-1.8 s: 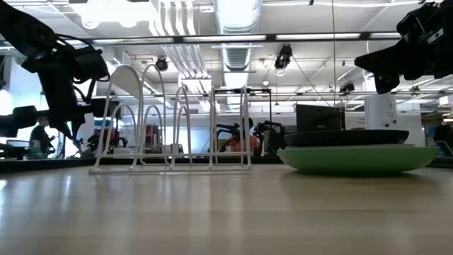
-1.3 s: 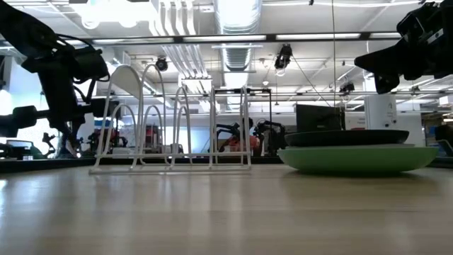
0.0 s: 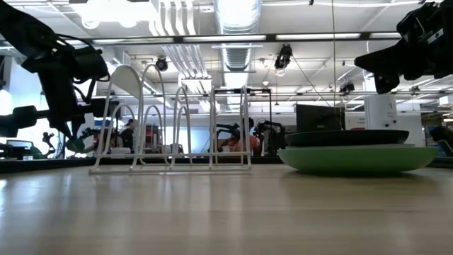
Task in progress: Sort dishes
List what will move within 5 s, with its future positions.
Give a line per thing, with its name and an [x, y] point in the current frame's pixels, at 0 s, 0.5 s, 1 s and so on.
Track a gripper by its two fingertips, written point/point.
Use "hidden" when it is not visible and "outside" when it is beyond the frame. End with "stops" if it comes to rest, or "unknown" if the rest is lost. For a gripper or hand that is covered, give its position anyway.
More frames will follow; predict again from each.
robot's left gripper: [73, 140]/[73, 140] [73, 140]/[73, 140] [73, 140]/[73, 140] [73, 140]/[73, 140] [81, 136]/[81, 136] [70, 120]/[70, 120] [138, 76]/[138, 76] [171, 21]/[171, 21] [224, 14]/[224, 14] [272, 22]/[272, 22] [313, 38]/[313, 38]
robot's right gripper: [356, 62]/[356, 62] [356, 62]/[356, 62] [356, 62]/[356, 62] [356, 62]/[356, 62] [356, 62]/[356, 62] [356, 62]/[356, 62] [353, 64]/[353, 64] [352, 61]/[352, 61] [353, 46]/[353, 46] [362, 60]/[362, 60] [363, 77]/[363, 77]

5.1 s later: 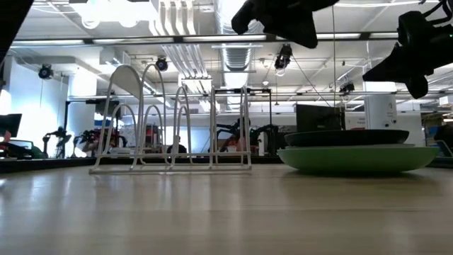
robot's left gripper: [317, 46]/[317, 46] [317, 62]/[317, 62] [298, 83]/[298, 83] [294, 96]/[295, 95] [285, 112]/[295, 107] [294, 137]/[305, 132] [295, 136]/[305, 131] [295, 136]/[305, 131] [294, 137]/[304, 132] [293, 137]/[303, 132] [293, 140]/[304, 136]

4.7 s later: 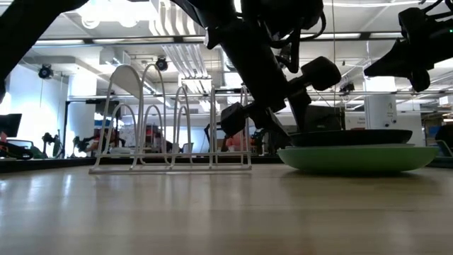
black plate: [350, 139] [350, 137] [358, 127] [366, 116] [366, 101] [328, 69] [291, 38] [267, 28] [248, 24] [237, 34] [243, 35]
robot's left gripper: [293, 138]/[303, 134] [294, 147]/[304, 142] [297, 145]/[302, 143] [301, 139]/[301, 139] [295, 96]/[295, 96] [268, 35]/[268, 35] [248, 4]/[248, 4] [238, 6]/[238, 6] outside outside [224, 2]/[224, 2]

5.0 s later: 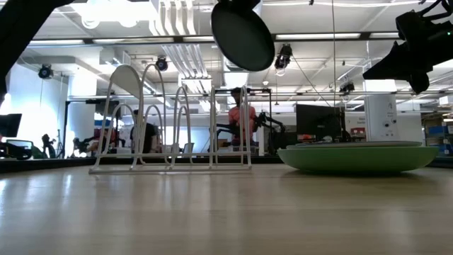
black plate: [243, 35] [277, 30] [283, 15] [292, 20] [301, 25] [310, 29] [315, 30] [313, 18] [310, 6] [290, 4] [270, 2]
robot's left gripper: [224, 2]/[224, 2] [239, 11]/[240, 11] [227, 8]/[227, 8] [229, 26]/[229, 26] [235, 16]/[235, 16] [244, 10]/[244, 10] outside outside outside outside outside
robot's right gripper: [364, 77]/[364, 77] [364, 77]/[364, 77] [363, 75]/[363, 75] [379, 38]/[378, 39] [366, 26]/[351, 53] [344, 24]/[329, 61] [327, 45]/[326, 47] [322, 14]/[321, 15] outside [313, 8]/[310, 17] [335, 38]/[334, 51]

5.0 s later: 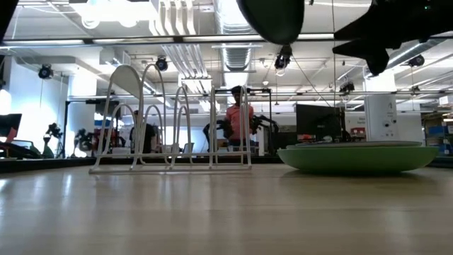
black plate: [270, 2] [249, 28] [239, 47] [235, 64] [232, 79] [232, 99] [233, 121] [234, 126] stops
robot's left gripper: outside [234, 9]/[236, 10] [228, 31]/[230, 31] [224, 51]/[227, 52] [220, 65]/[224, 65] [220, 77]/[224, 78] [220, 77]/[229, 79] [220, 73]/[235, 75] [224, 33]/[239, 35] outside outside
robot's right gripper: [335, 38]/[334, 51] [338, 47]/[337, 59] [339, 50]/[338, 62] [338, 58]/[337, 69] [335, 68]/[335, 78] [335, 68]/[335, 79] [335, 68]/[335, 79] [335, 68]/[335, 80] [335, 78]/[335, 89] [307, 79]/[307, 89] [326, 95]/[326, 103]

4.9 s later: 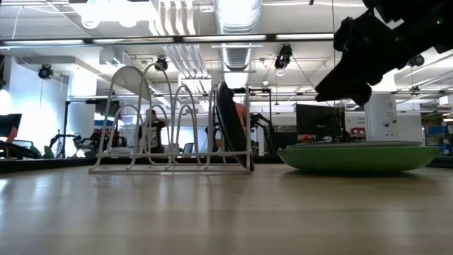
robot's left gripper: outside [184, 15]/[200, 11] [172, 45]/[185, 47] [146, 35]/[157, 38] [158, 50]/[169, 51] [247, 17]/[254, 6] [291, 87]/[302, 86] [306, 133]/[316, 138] [303, 143]/[314, 149] [304, 144]/[316, 149] [305, 149]/[316, 155]
robot's right gripper: [319, 93]/[319, 101] [343, 89]/[344, 99] [349, 110]/[355, 116] [354, 133]/[362, 136] [348, 144]/[356, 147] [358, 141]/[363, 143] [360, 141]/[365, 143] stops

